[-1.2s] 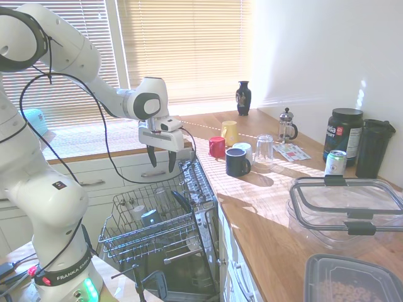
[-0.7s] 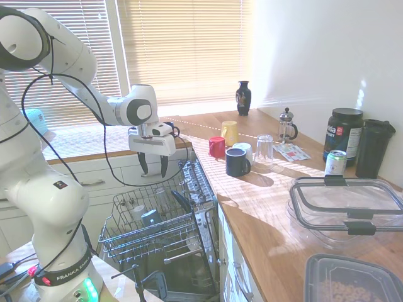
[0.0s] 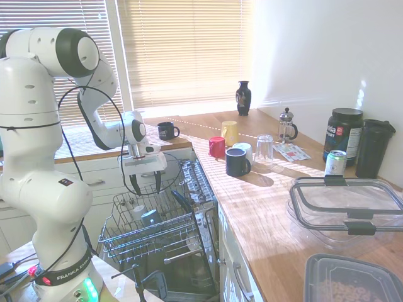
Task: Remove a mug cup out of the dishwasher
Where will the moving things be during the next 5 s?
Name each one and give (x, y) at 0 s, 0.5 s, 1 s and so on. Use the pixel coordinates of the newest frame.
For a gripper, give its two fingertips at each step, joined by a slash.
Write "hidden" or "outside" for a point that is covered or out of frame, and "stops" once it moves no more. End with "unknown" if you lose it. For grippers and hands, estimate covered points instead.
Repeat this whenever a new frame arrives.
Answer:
blue-grey mug: (151, 219) (151, 219) (151, 219) (151, 219) (151, 219) (151, 219) (152, 219) (151, 218) (148, 207) (147, 181) (159, 154)
gripper: (159, 191)/(141, 193) (161, 202)/(144, 204) (162, 212)/(145, 216) (164, 222)/(147, 227) (164, 222)/(147, 227) (163, 225)/(151, 229) (161, 226)/(154, 228) (155, 228)/(154, 228) (151, 216)/(151, 216) (146, 190)/(145, 191) (158, 159)/(158, 159)

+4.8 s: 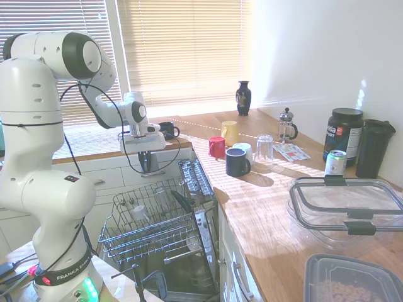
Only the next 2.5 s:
blue-grey mug: (149, 162) (176, 141) (196, 141) (208, 148) (216, 152) (219, 155)
gripper: (149, 170)/(149, 170) (175, 149)/(174, 149) (196, 150)/(196, 150) (208, 159)/(207, 159) (216, 161)/(215, 161) (216, 164)/(216, 164)

